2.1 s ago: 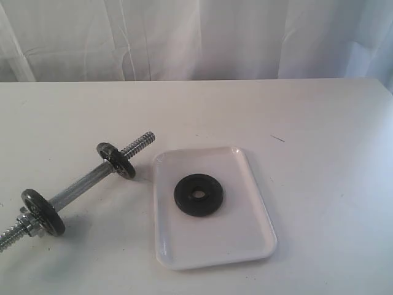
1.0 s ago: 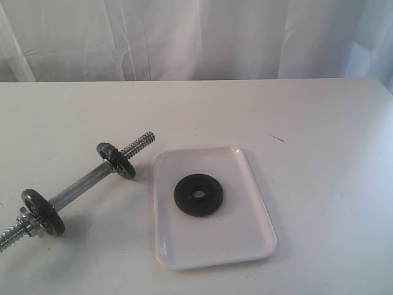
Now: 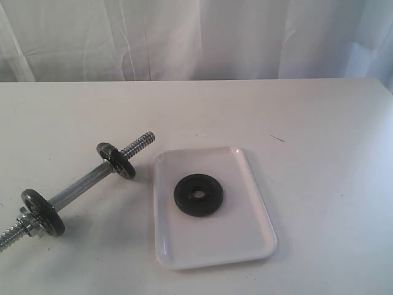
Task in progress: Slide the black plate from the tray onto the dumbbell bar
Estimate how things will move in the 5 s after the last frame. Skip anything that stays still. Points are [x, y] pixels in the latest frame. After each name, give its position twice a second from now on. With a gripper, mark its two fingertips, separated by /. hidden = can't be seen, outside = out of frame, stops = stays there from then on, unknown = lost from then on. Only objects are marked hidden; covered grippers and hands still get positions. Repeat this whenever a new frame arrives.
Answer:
chrome dumbbell bar with plates: [79, 187] [79, 187] [79, 187] [79, 187] [79, 187] [79, 187] [82, 184] [82, 179] [79, 181] [74, 184] [75, 187]
robot's left gripper: outside [24, 111]/[43, 116] [60, 150]/[88, 167] [77, 169]/[101, 189] [83, 180]/[108, 197] [88, 190]/[106, 202] [103, 188]/[113, 195] [102, 160]/[113, 168] [97, 177]/[107, 185] [89, 175]/[99, 184] [90, 177]/[101, 186]
robot's right gripper: outside outside outside outside outside outside outside outside outside [316, 73]/[316, 73] [213, 141]/[255, 120]

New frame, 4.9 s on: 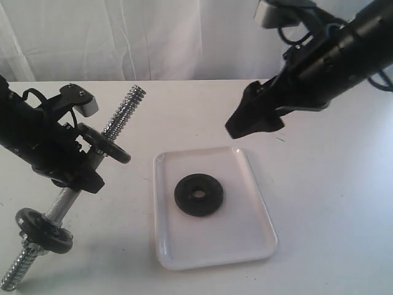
black weight plate: [198, 195] [198, 195] [198, 195] [198, 195] [198, 195] [198, 195] [199, 195] [202, 198] [206, 201] [197, 161] [189, 121]
robot's left gripper: [90, 177]/[100, 186] [91, 176]/[101, 185] [91, 176]/[102, 185] [91, 179]/[101, 188] [91, 180]/[101, 188] [91, 180]/[101, 188] [91, 180]/[101, 189] [91, 180]/[101, 189] [91, 180]/[101, 189] [88, 182]/[98, 191] [88, 183]/[97, 193]
robot's right gripper: [230, 134]/[270, 115] [189, 174]/[227, 143] [191, 206]/[215, 161] [184, 206]/[209, 163] [177, 211]/[206, 173] [175, 212]/[205, 177] [181, 217]/[208, 181] [184, 221]/[209, 183] [192, 226]/[214, 190] [197, 218]/[221, 187] [181, 132]/[212, 118]

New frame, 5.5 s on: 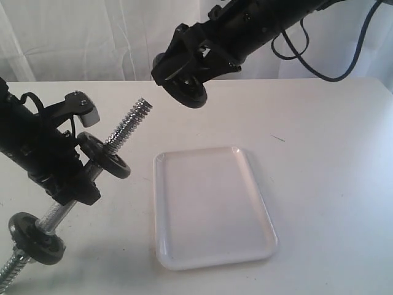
black weight plate: [181, 81] [175, 81] [170, 82] [163, 83] [153, 88] [146, 91] [154, 88] [155, 87] [151, 80] [149, 79] [130, 116]
chrome dumbbell bar with plates: [71, 196] [72, 196] [73, 196] [74, 196] [74, 196] [75, 196] [76, 193] [80, 183] [98, 166] [101, 162] [99, 166]
robot's left gripper: [88, 188]/[95, 199] [88, 188]/[95, 200] [91, 189]/[97, 201] [93, 187]/[98, 199] [93, 189]/[98, 202] [93, 186]/[99, 199] [95, 184]/[100, 196] [99, 172]/[106, 184] [117, 148]/[126, 158] [119, 147]/[128, 157] [118, 151]/[126, 161]
robot's right gripper: [156, 78]/[189, 80] [146, 66]/[181, 74] [145, 78]/[178, 87] [141, 74]/[174, 85] [123, 89]/[157, 101] [117, 84]/[150, 95] [128, 80]/[160, 92] [129, 80]/[160, 91] [125, 67]/[157, 81] [124, 66]/[157, 83] [118, 46]/[152, 63]

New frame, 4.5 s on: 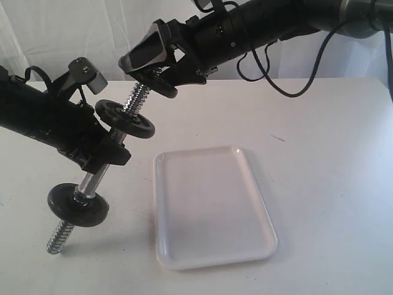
black weight plate: [149, 79] [130, 116] [115, 114] [112, 129] [110, 145] [104, 146] [106, 150] [114, 152] stops
chrome dumbbell bar with plates: [101, 162] [99, 166] [88, 168] [95, 185] [99, 192] [103, 189] [103, 192] [114, 192] [118, 192] [114, 193] [114, 193]
robot's left gripper: [119, 147]/[128, 157] [118, 151]/[126, 161] [104, 151]/[117, 157] [104, 169]/[119, 168] [105, 181]/[121, 175] [105, 181]/[121, 172] [105, 191]/[121, 182] [105, 195]/[125, 183] [107, 195]/[129, 181] [107, 195]/[129, 181] [104, 192]/[126, 179]
robot's right gripper: [124, 66]/[157, 83] [118, 46]/[152, 63] outside [222, 33]/[222, 33] [223, 43]/[223, 43] [224, 46]/[224, 46] [225, 50]/[225, 50] stops

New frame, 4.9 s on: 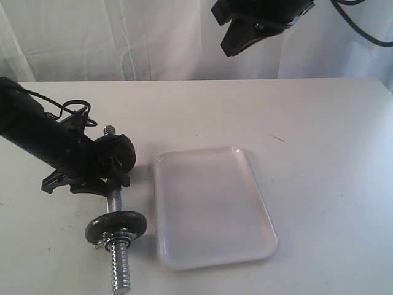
robot's left gripper: [107, 196]/[129, 182] [75, 187]/[100, 176] [59, 120]/[61, 120] outside outside outside outside outside stops
robot's right gripper: [226, 51]/[226, 51] [227, 53]/[227, 53] [246, 34]/[246, 34] [293, 65]/[293, 65] [318, 176]/[318, 176] [319, 178]/[319, 178] [319, 178]/[319, 178] [319, 177]/[319, 177] [319, 177]/[319, 177] [319, 176]/[319, 176] [335, 172]/[335, 172]

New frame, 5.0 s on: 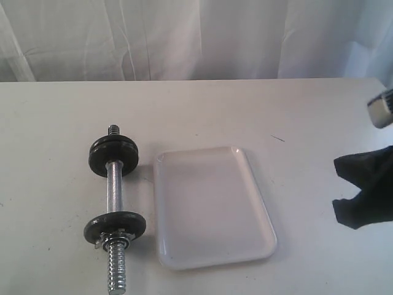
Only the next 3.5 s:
robot's right gripper: [338, 171]/[339, 171] outside outside outside stops

